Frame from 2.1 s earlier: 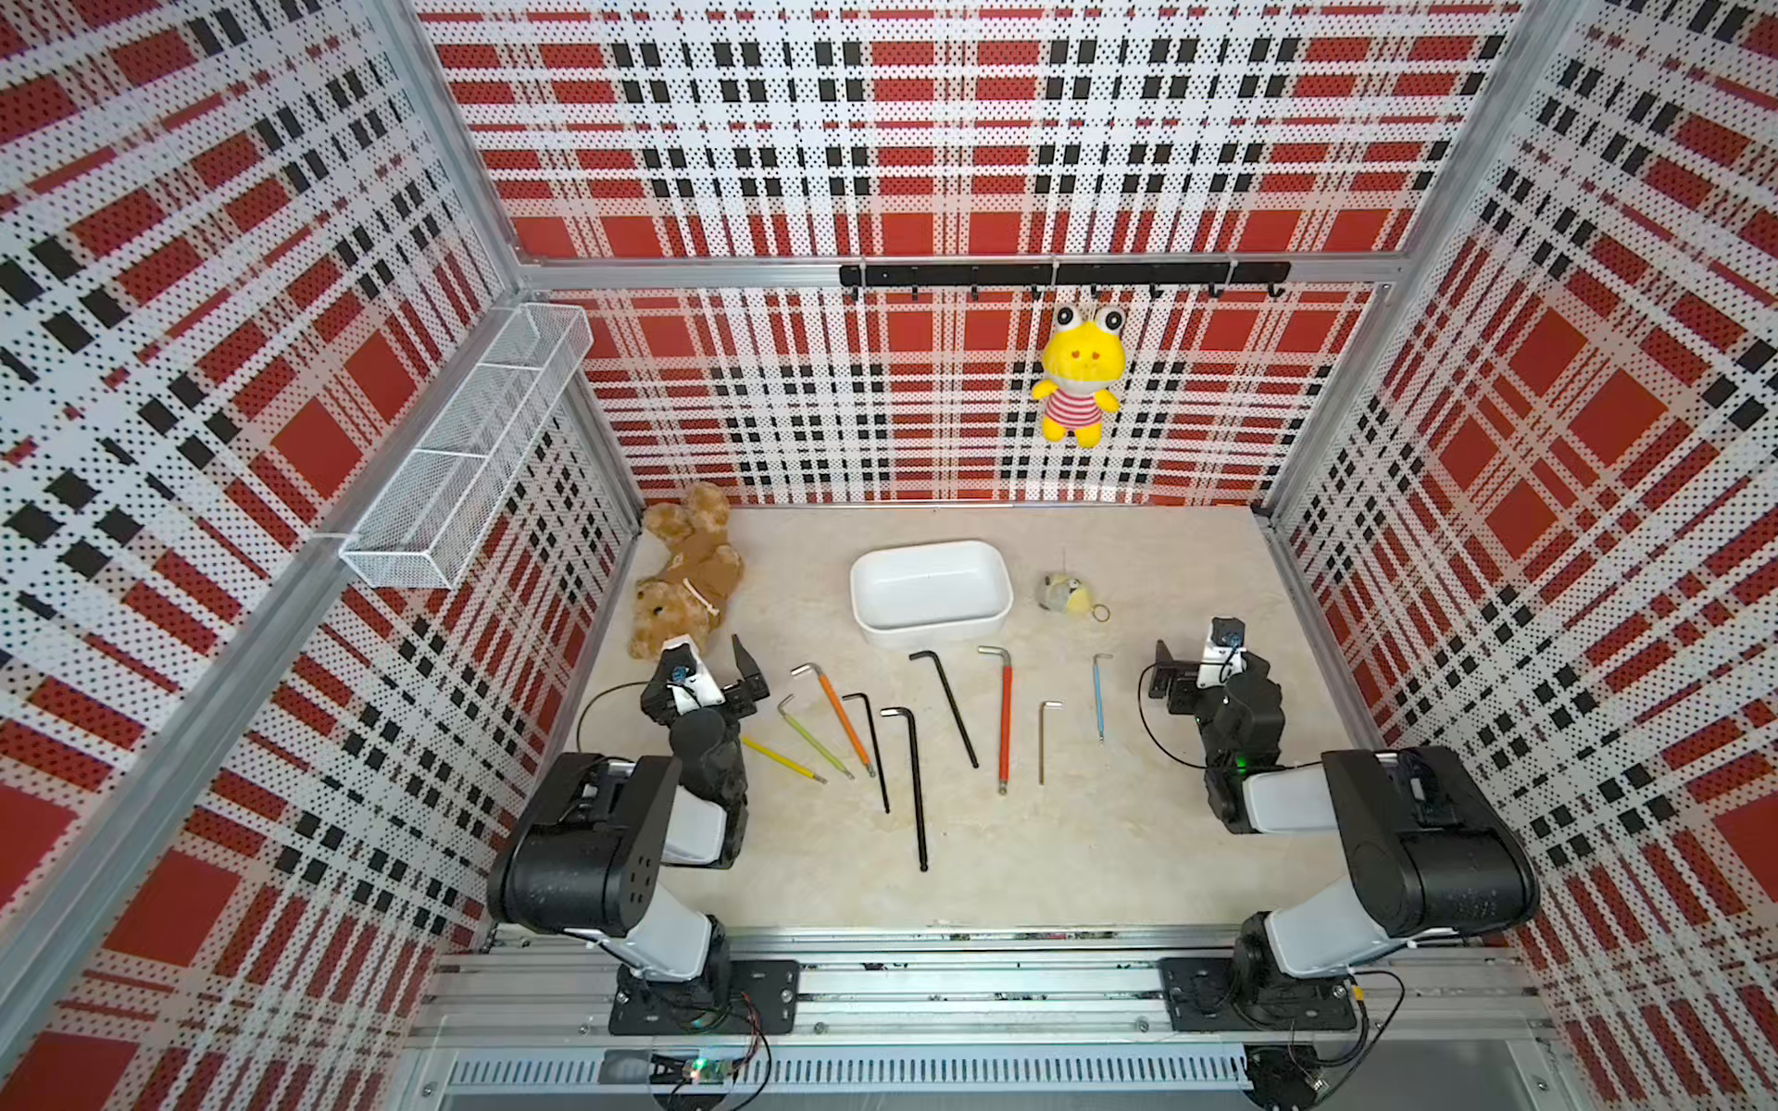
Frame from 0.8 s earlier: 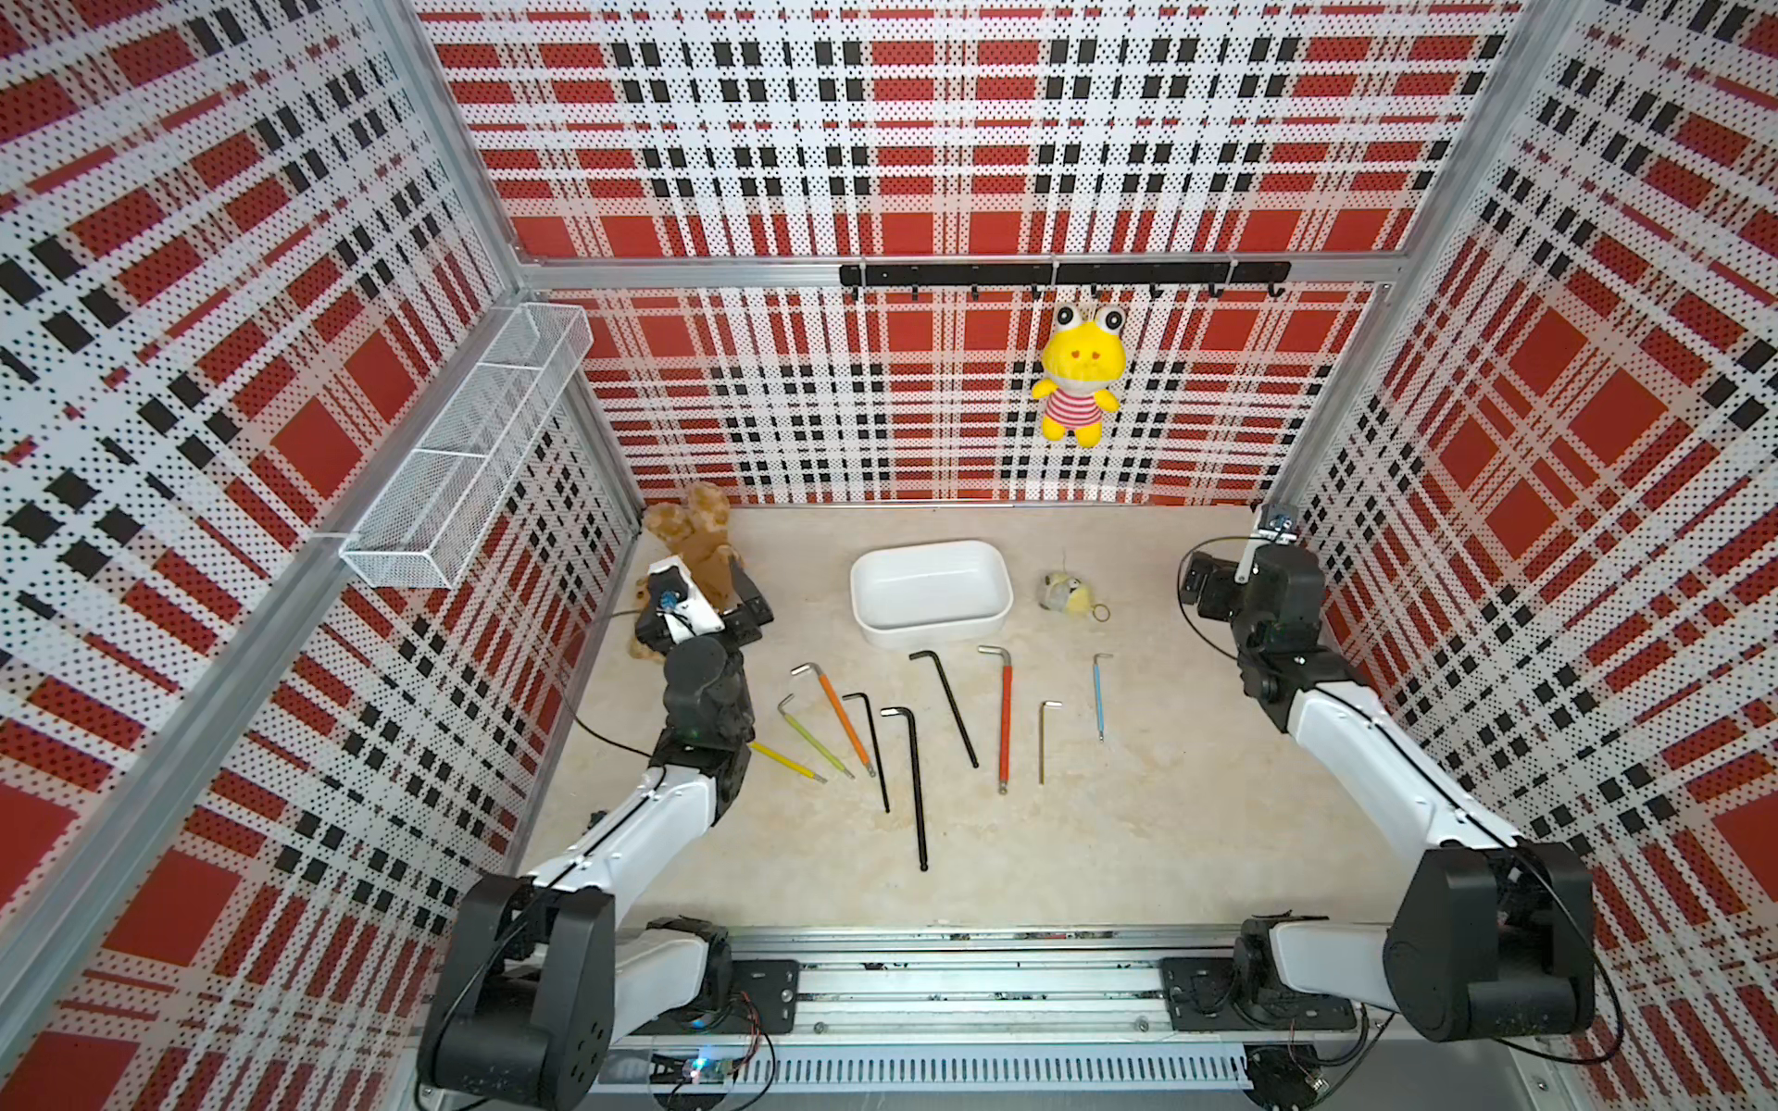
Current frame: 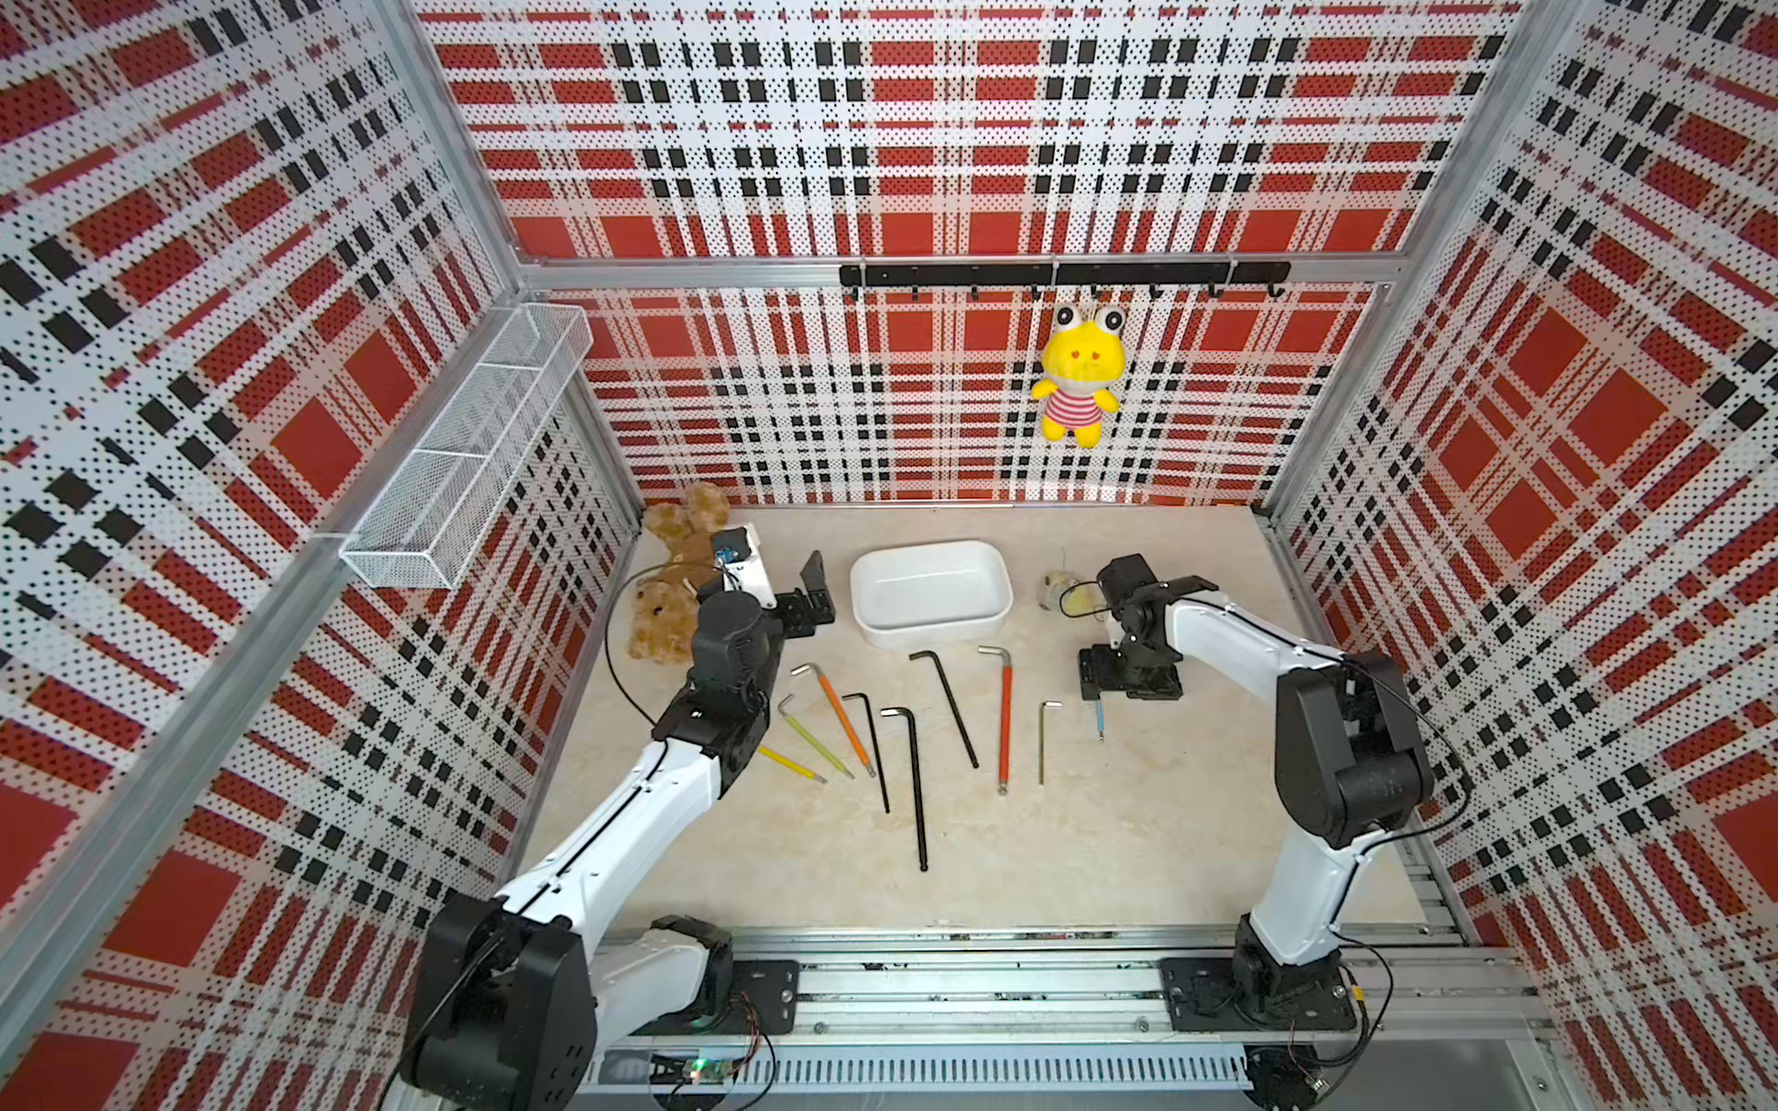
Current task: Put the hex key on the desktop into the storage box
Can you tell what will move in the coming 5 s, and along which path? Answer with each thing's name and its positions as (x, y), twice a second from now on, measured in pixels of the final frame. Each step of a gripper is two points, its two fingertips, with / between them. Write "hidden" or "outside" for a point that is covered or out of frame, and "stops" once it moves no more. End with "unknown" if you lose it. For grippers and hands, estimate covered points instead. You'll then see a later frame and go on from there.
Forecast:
robot's left gripper: (743, 566)/(818, 556) (743, 563)/(817, 554) (740, 564)/(815, 555) (731, 566)/(808, 556) (729, 566)/(805, 556) (726, 568)/(803, 556) (717, 569)/(795, 557) (704, 569)/(781, 554) (701, 561)/(779, 546) (702, 561)/(780, 546) (718, 563)/(791, 549)
robot's right gripper: (1090, 696)/(1147, 697) (1086, 685)/(1119, 686) (1087, 694)/(1108, 694) (1091, 697)/(1095, 697) (1086, 692)/(1090, 691) (1013, 590)/(1016, 588) (944, 549)/(946, 546) (938, 590)/(941, 588) (934, 603)/(944, 591) (935, 584)/(963, 560) (1015, 595)/(1063, 586)

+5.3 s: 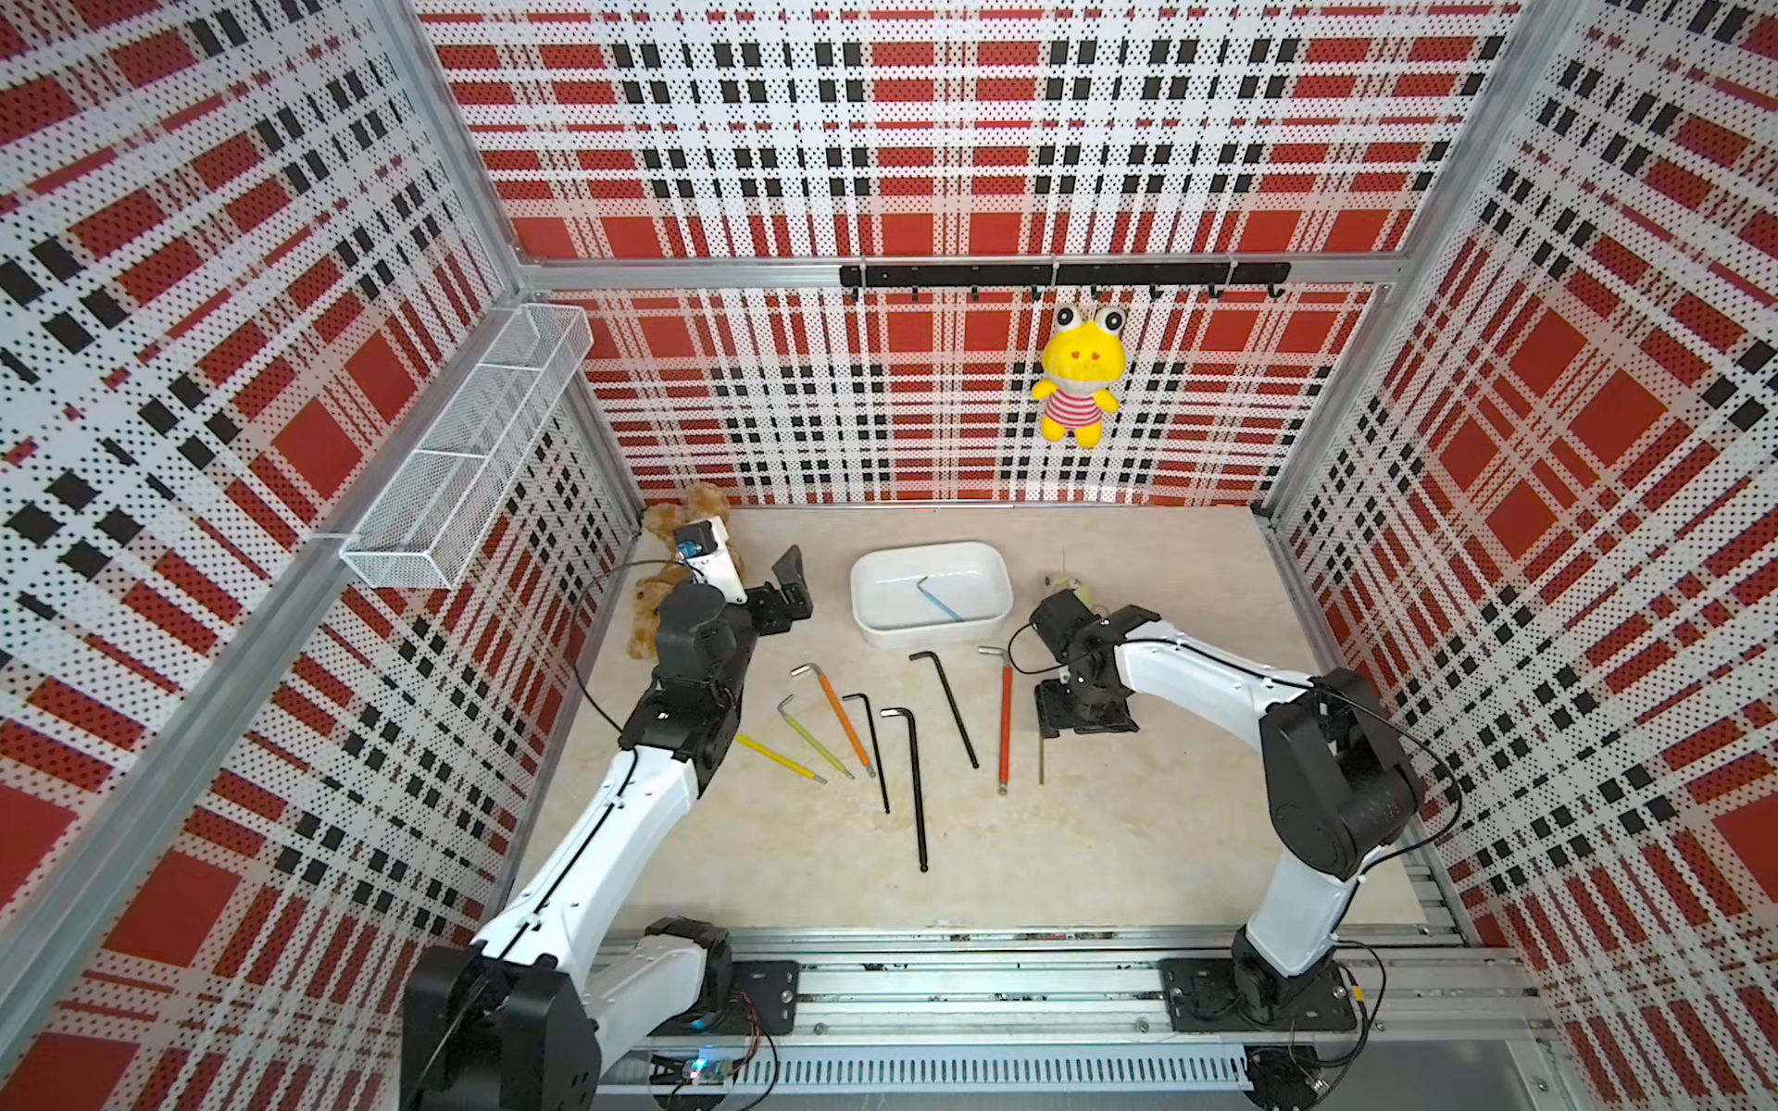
small dark grey hex key: (1045, 739) (1045, 739) (1042, 740) (1035, 741) (1034, 742) (1040, 744) (1034, 702) (995, 575) hidden hidden hidden
robot's right gripper: (1048, 730)/(1096, 727) (1037, 743)/(1084, 741) (1024, 742)/(1070, 739) (1028, 745)/(1041, 744) (1029, 744)/(1033, 744) (1039, 745)/(1043, 745) (1041, 706)/(1045, 705) (990, 579)/(994, 577) (948, 582)/(950, 580) (948, 586)/(950, 583) (959, 601)/(961, 599)

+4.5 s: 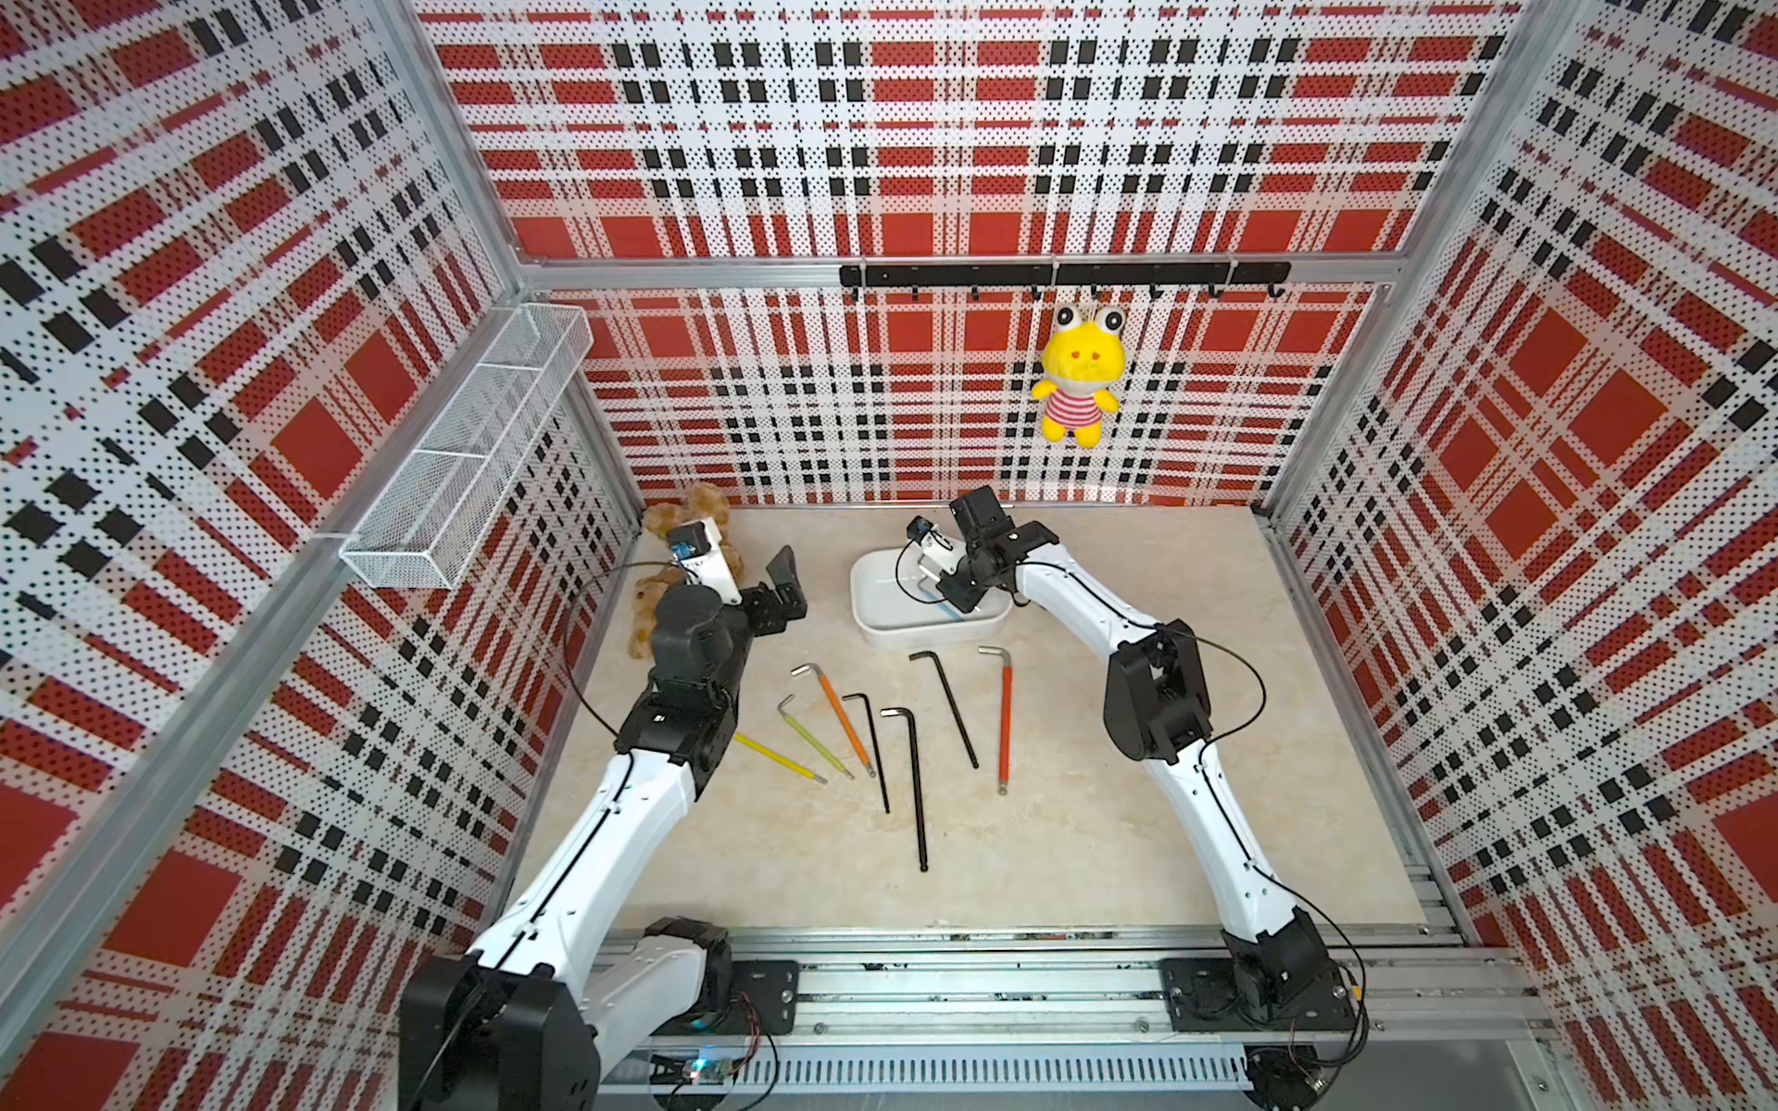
red hex key: (1003, 717) (1003, 717) (1003, 717) (1003, 717) (1003, 717) (1003, 717) (1003, 717) (1010, 727) (1008, 714) (974, 637) (945, 588)
robot's right gripper: (948, 586)/(950, 583) (959, 601)/(961, 599) (950, 601)/(973, 580) (980, 490)/(1031, 472) (1008, 676)/(1067, 670) (982, 704)/(1040, 696) (990, 714)/(1018, 713) (998, 719)/(1008, 719) (1013, 728)/(1022, 725) (970, 633)/(975, 625) (925, 557)/(929, 550)

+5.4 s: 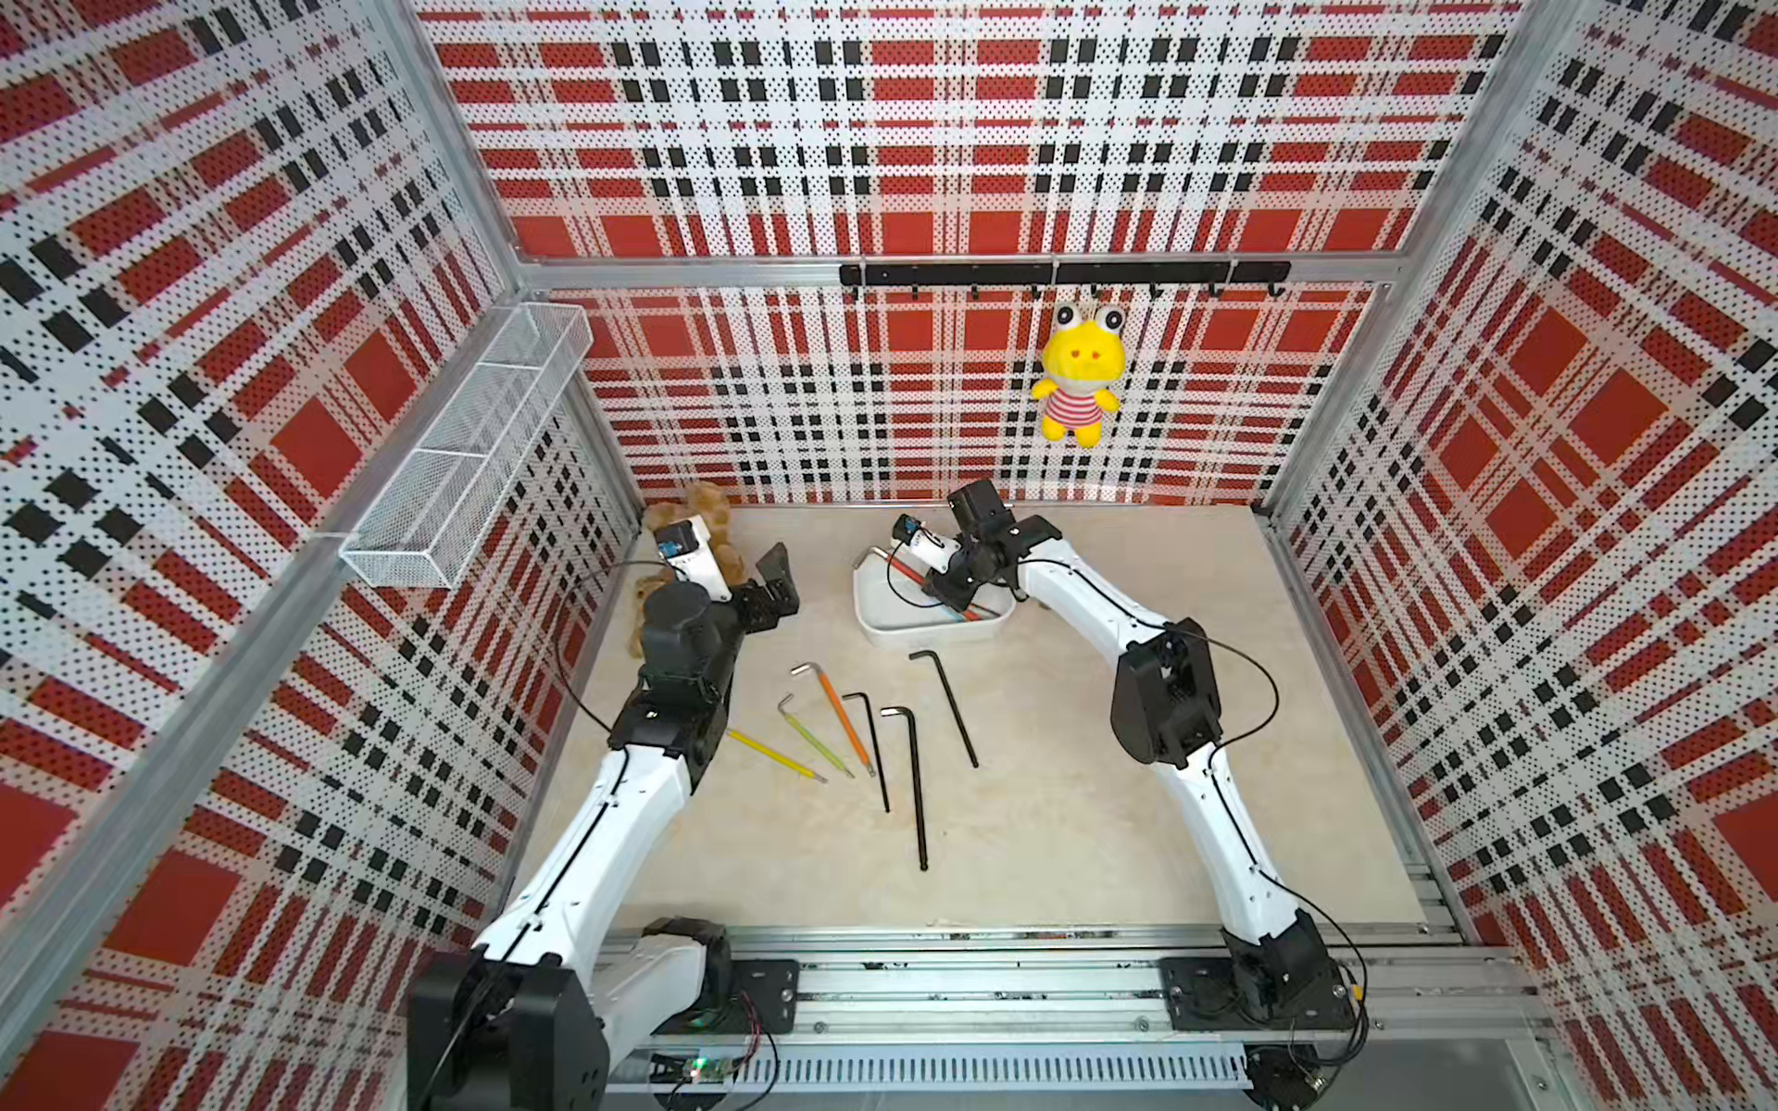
robot's right gripper: (925, 590)/(929, 583) (928, 598)/(932, 592) (935, 603)/(939, 596) (938, 610)/(943, 604) (935, 621)/(949, 606) (940, 527)/(974, 505) (975, 662)/(1014, 647) (942, 707)/(978, 693) (940, 712)/(968, 701) (950, 715)/(958, 712) (954, 723)/(959, 721)

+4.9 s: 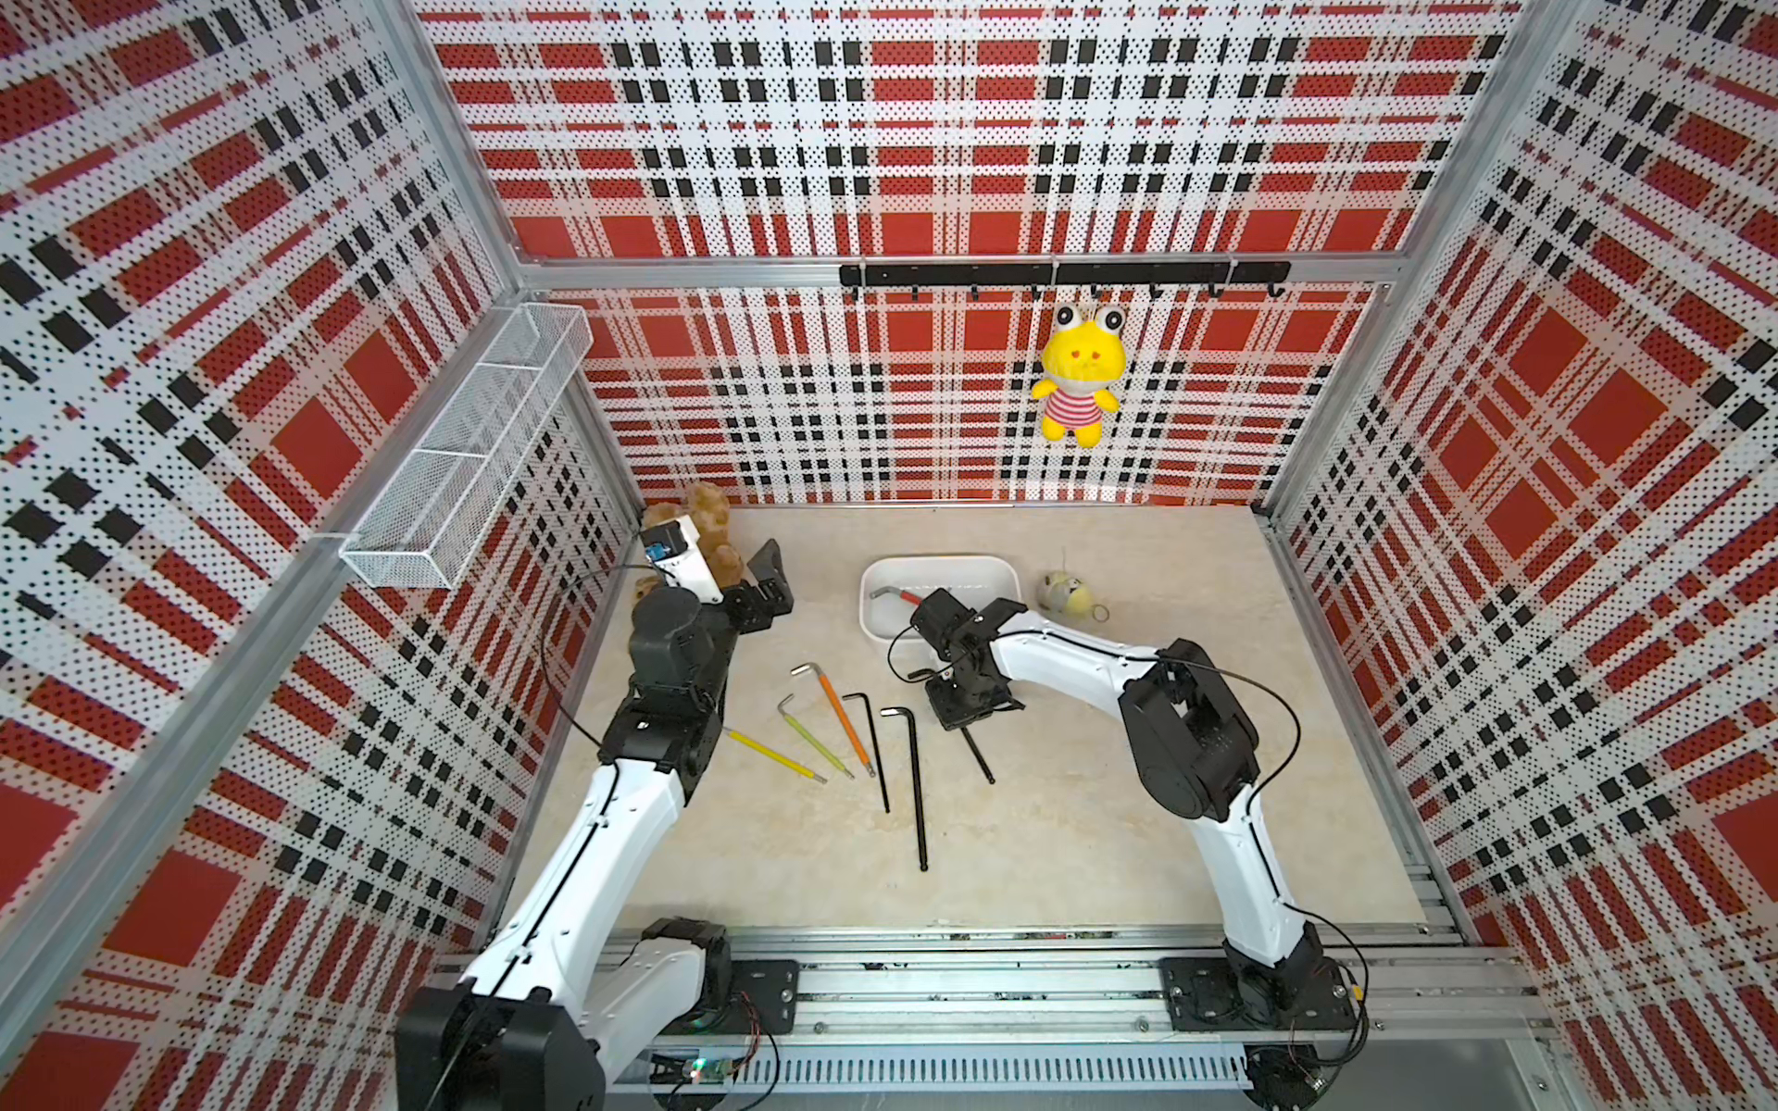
medium black hex key: (959, 722) (944, 685) (933, 624) (935, 587) (933, 605) (934, 617) (935, 619) (938, 619) (941, 619) hidden hidden
robot's right gripper: (955, 721)/(959, 720) (940, 703)/(944, 700) (932, 595)/(935, 591) (942, 604)/(945, 600) (941, 621)/(943, 617) (934, 616)/(936, 612) (935, 624)/(937, 620) (922, 632)/(943, 607) (914, 561)/(946, 533) (912, 652)/(954, 632) (894, 730)/(934, 717)

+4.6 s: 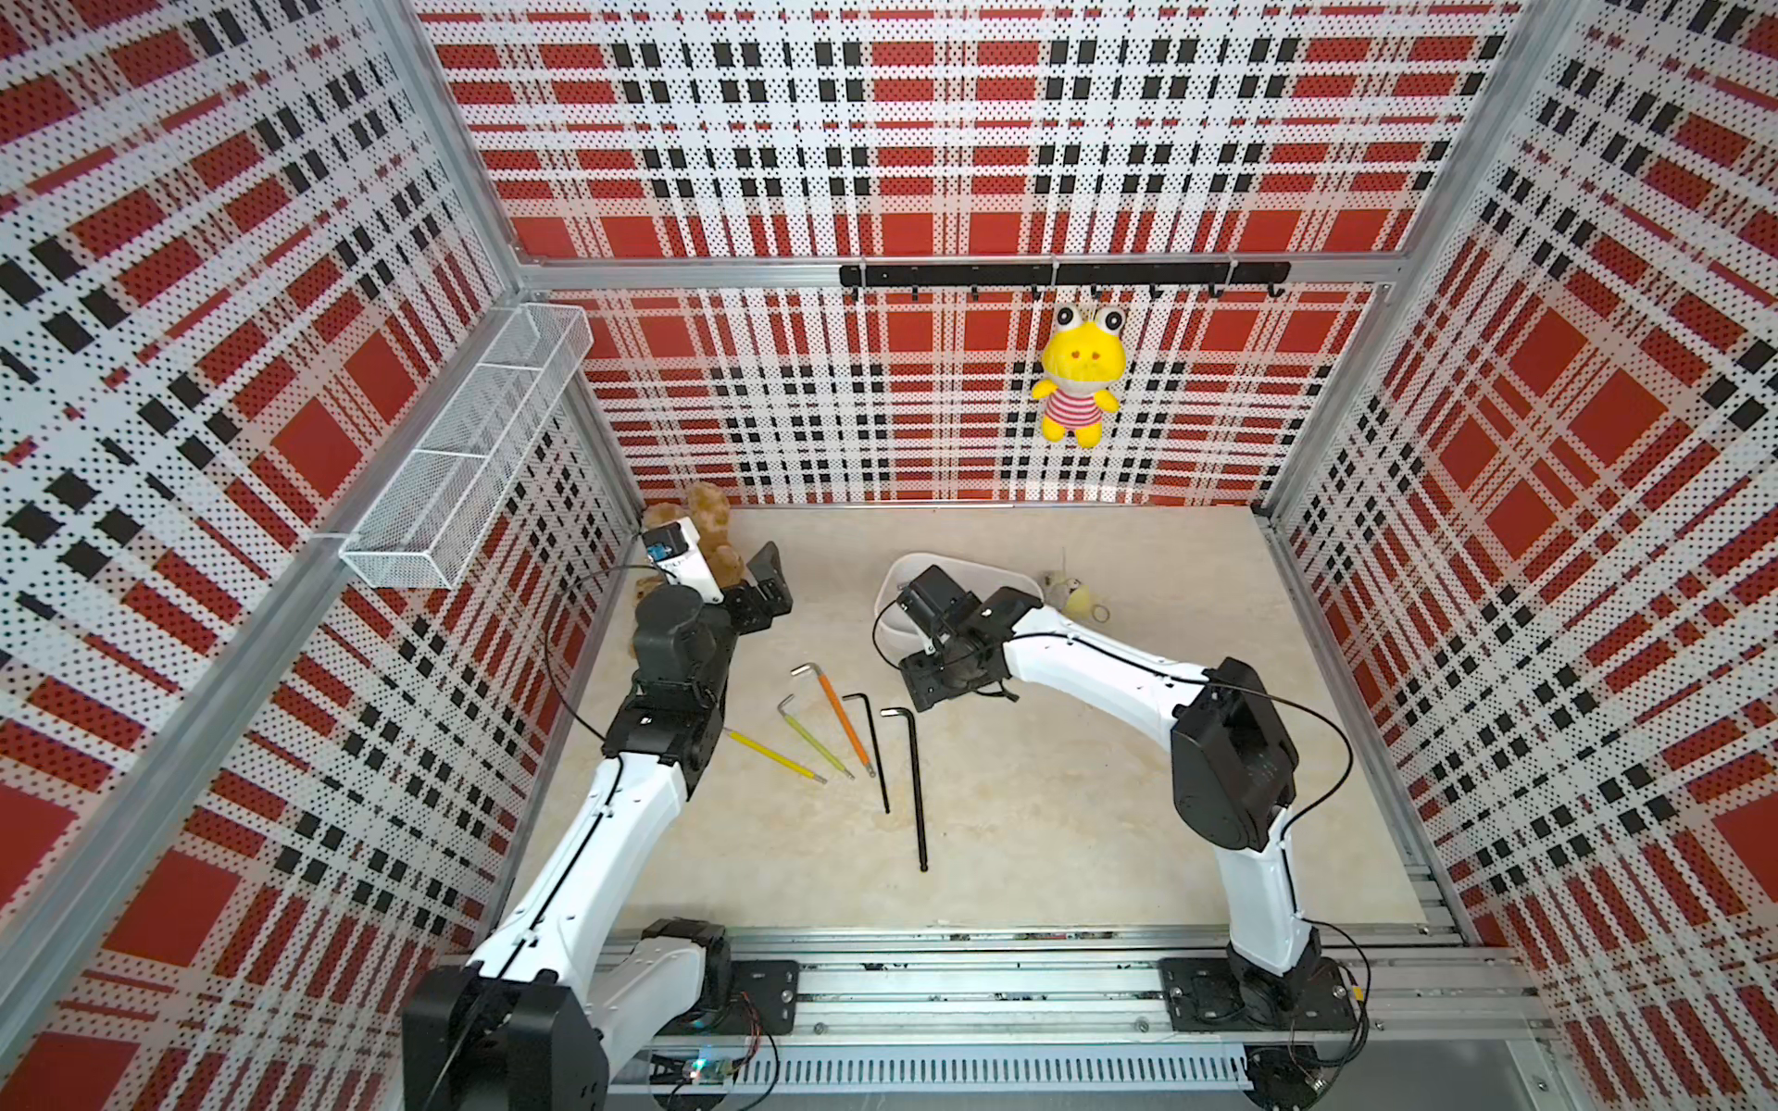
large black hex key: (914, 783) (914, 783) (914, 783) (920, 783) (932, 776) (948, 695) (961, 590) (962, 582) (967, 596) (969, 614) (970, 621)
robot's right gripper: (913, 692)/(955, 676) (895, 738)/(933, 726) (902, 761)/(933, 751) (910, 770)/(923, 766) (917, 765)/(926, 762) (936, 704)/(944, 700) (952, 582)/(959, 576) (944, 553)/(950, 547) (957, 592)/(963, 587) (958, 616)/(964, 611) (956, 619)/(966, 611)

